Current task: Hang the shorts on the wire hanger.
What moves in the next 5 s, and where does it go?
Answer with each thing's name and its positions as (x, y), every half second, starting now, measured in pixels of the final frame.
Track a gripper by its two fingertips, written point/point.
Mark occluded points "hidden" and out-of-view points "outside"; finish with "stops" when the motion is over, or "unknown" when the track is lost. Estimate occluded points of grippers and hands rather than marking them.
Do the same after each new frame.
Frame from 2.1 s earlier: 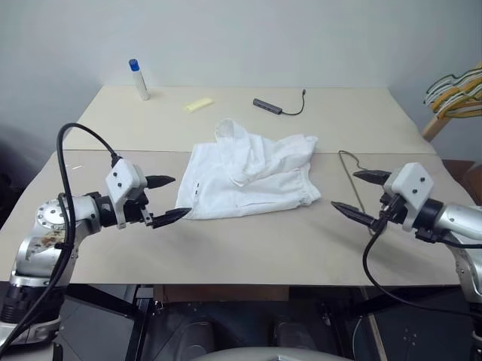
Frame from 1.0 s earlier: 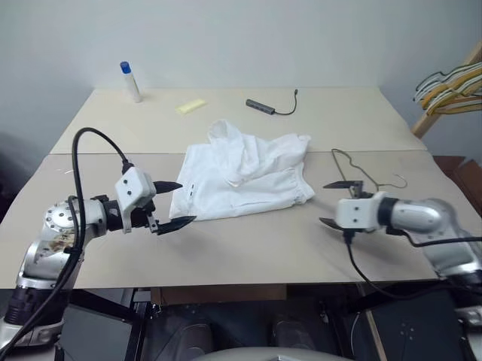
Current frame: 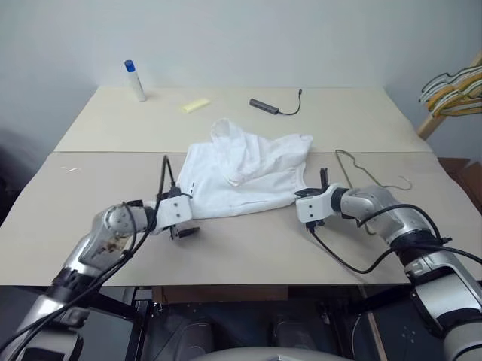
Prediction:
white shorts: (242, 174) (240, 181) (237, 189) (233, 182) (231, 181) (229, 180) (225, 197) (227, 193) (233, 115) (237, 76) (218, 173)
olive wire hanger: (364, 188) (362, 187) (359, 186) (358, 185) (349, 183) (341, 181) (346, 183) (350, 184) (352, 182) (351, 180) (329, 175)
left gripper: (193, 197)/(200, 229) (186, 196)/(192, 218) (178, 205)/(180, 215) (177, 183)/(177, 186) (176, 205)/(176, 208) (174, 227)/(174, 230) (176, 263)/(176, 266) (175, 224)/(175, 227) (174, 144)/(174, 147) outside (164, 229)/(164, 232)
right gripper: (294, 193)/(296, 200) (295, 187)/(296, 193) (299, 180)/(299, 185) (291, 143)/(291, 148) (290, 163)/(291, 167) (290, 182)/(291, 187) (293, 210)/(294, 214) (301, 190)/(302, 193) (304, 83)/(305, 87) (303, 63)/(304, 68) (284, 184)/(286, 188)

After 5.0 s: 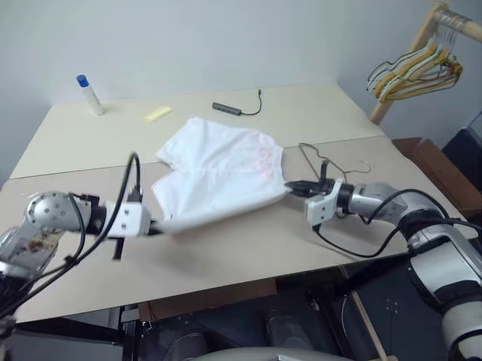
white shorts: (218, 173) (218, 217) (228, 223) (230, 217) (232, 217) (231, 216) (229, 217) (226, 222) (227, 223) (220, 229) (218, 232)
olive wire hanger: (329, 175) (349, 183) (354, 184) (353, 183) (355, 183) (354, 182) (357, 180) (370, 173) (368, 174) (357, 176) (351, 177)
left gripper: (164, 229)/(164, 232) (160, 281)/(160, 284) (184, 258)/(189, 274) (201, 190)/(204, 209) (194, 190)/(196, 209) (201, 188)/(202, 207) (208, 192)/(206, 210) (212, 210)/(209, 228) (220, 205)/(218, 223) (226, 200)/(224, 218) (227, 195)/(225, 214)
right gripper: (284, 184)/(286, 188) (296, 241)/(297, 244) (319, 233)/(318, 250) (367, 191)/(350, 202) (348, 205)/(337, 204) (278, 228)/(274, 229) (225, 248)/(227, 251) (252, 243)/(253, 246) (333, 192)/(334, 199) (371, 181)/(368, 201) (365, 196)/(362, 210)

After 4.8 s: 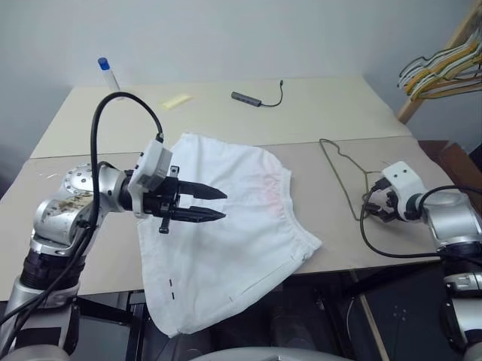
white shorts: (218, 232) (218, 233) (216, 234) (210, 238) (206, 241) (203, 244) (203, 243) (213, 237) (221, 232) (222, 231) (224, 230)
olive wire hanger: (352, 176) (349, 179) (342, 166) (305, 136) (291, 139) (277, 142) (261, 146) (258, 159) (262, 165) (267, 168) (324, 176)
left gripper: (227, 197)/(226, 216) (225, 193)/(224, 211) (224, 177)/(224, 195) (222, 140)/(227, 159) (227, 162)/(230, 173) (232, 184)/(234, 188) (219, 184)/(220, 187) (213, 184)/(214, 188) (216, 187)/(216, 191) (220, 187)/(220, 193) (209, 164)/(216, 187)
right gripper: (369, 190)/(362, 208) (360, 204)/(361, 214) (359, 194)/(360, 201) (348, 148)/(347, 152) (338, 143)/(337, 147) (328, 139)/(328, 143) (331, 134)/(321, 162) (325, 139)/(318, 180) (304, 158)/(299, 182) (298, 179)/(296, 186) (342, 208)/(341, 211)

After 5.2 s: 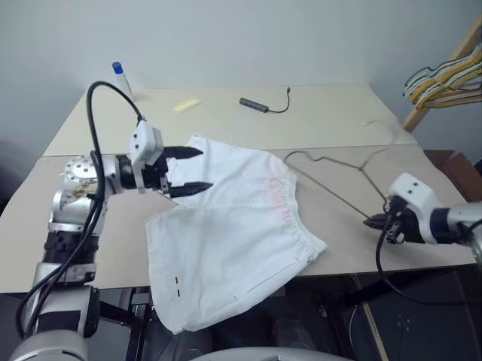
white shorts: (225, 229) (225, 230) (225, 230) (226, 228) (228, 227) (226, 230) (222, 234) (217, 238) (211, 238) (212, 237) (206, 235)
olive wire hanger: (352, 180) (351, 212) (346, 211) (337, 209) (323, 204) (306, 195) (288, 185) (270, 174) (268, 172) (262, 162) (251, 144)
left gripper: (203, 153)/(213, 184) (211, 166)/(218, 202) (211, 173)/(217, 210) (207, 177)/(213, 214) (205, 177)/(211, 215) (208, 174)/(212, 210) (215, 168)/(214, 204) (221, 163)/(215, 197) (222, 187)/(224, 190) (221, 183)/(223, 187) (213, 180)/(215, 183)
right gripper: (364, 220)/(363, 223) (351, 255)/(350, 258) (349, 256)/(349, 259) (345, 252)/(345, 255) (333, 244)/(333, 247) (322, 230)/(322, 233) (312, 214)/(311, 217) (302, 198)/(300, 202) (301, 199)/(300, 202) (317, 186)/(313, 204) (328, 215)/(312, 233)

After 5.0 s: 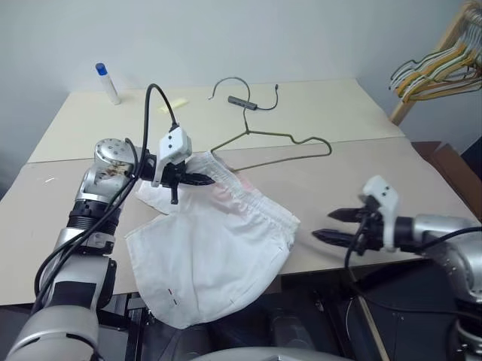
white shorts: (206, 235) (206, 235) (219, 234) (241, 229) (242, 230) (252, 228) (252, 228) (253, 228) (260, 229) (282, 226) (355, 200)
olive wire hanger: (251, 144) (251, 144) (245, 157) (234, 178) (238, 180) (248, 169) (250, 170) (254, 170) (271, 169) (317, 164) (428, 145)
left gripper: (213, 180)/(215, 183) (213, 180)/(215, 183) (206, 188)/(208, 191) (195, 202)/(197, 205) (197, 201)/(199, 204) (208, 196)/(210, 199) (209, 195)/(211, 198) (212, 192)/(214, 195) (207, 167)/(210, 180) (207, 121)/(214, 147) (238, 67)/(253, 90)
right gripper: (328, 215)/(312, 233) (287, 233)/(280, 239) (293, 220)/(293, 224) (315, 195)/(316, 198) (305, 191)/(306, 195) (303, 182)/(301, 191) (313, 153)/(304, 183) (294, 179)/(291, 194) (302, 198)/(300, 202) (331, 210)/(329, 213) (405, 193)/(405, 196)

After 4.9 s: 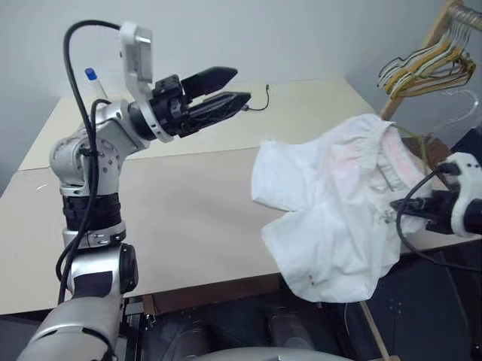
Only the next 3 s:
white shorts: (339, 205) (418, 180) (433, 196) (447, 209) (443, 218) (442, 224) (438, 239)
olive wire hanger: (416, 150) (479, 122) hidden hidden hidden hidden hidden
left gripper: (237, 71)/(251, 96) (243, 48)/(261, 69) (242, 49)/(261, 73) (240, 53)/(259, 79) (239, 63)/(258, 91) (235, 84)/(255, 114) (205, 143)/(225, 171)
right gripper: (391, 202)/(391, 206) (462, 154)/(463, 158) outside outside outside outside (351, 110)/(319, 134)

